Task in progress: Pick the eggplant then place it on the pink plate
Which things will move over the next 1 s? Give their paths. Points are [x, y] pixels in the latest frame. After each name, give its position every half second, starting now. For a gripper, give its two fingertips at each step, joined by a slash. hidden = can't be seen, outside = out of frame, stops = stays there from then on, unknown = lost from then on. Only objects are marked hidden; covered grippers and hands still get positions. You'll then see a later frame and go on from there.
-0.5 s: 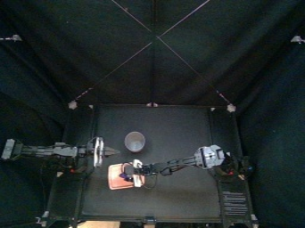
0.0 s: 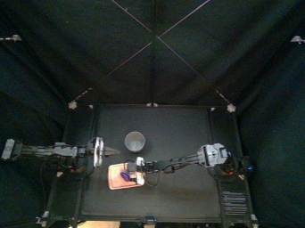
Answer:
right gripper: [128, 180]/[126, 170] [150, 160]/[146, 147] [174, 160]/[172, 147]

